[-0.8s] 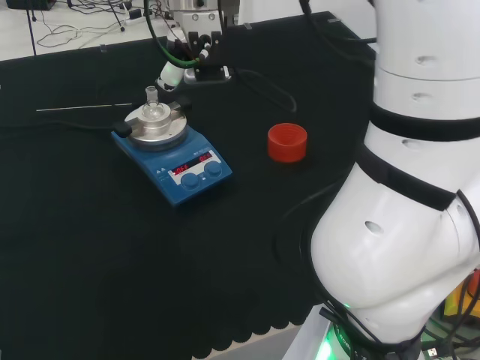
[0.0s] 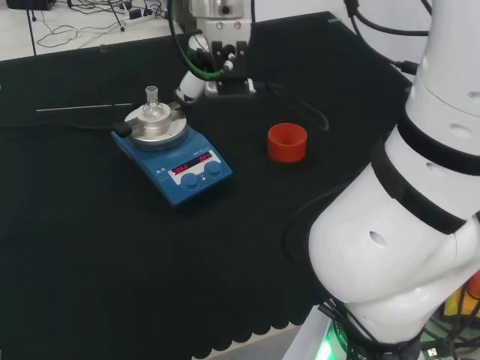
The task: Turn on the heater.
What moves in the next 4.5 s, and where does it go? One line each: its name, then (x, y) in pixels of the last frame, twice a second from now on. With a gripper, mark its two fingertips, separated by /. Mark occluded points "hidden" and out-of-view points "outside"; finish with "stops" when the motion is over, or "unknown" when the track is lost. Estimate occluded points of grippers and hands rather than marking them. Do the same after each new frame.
robot gripper: (175, 94)/(183, 103) (192, 113)/(204, 126) (204, 129)/(220, 146) (197, 141)/(213, 161) (194, 166)/(212, 181) (190, 170)/(208, 185) (186, 175)/(204, 189) (183, 178)/(201, 192) (184, 177)/(201, 191) (187, 176)/(204, 189)

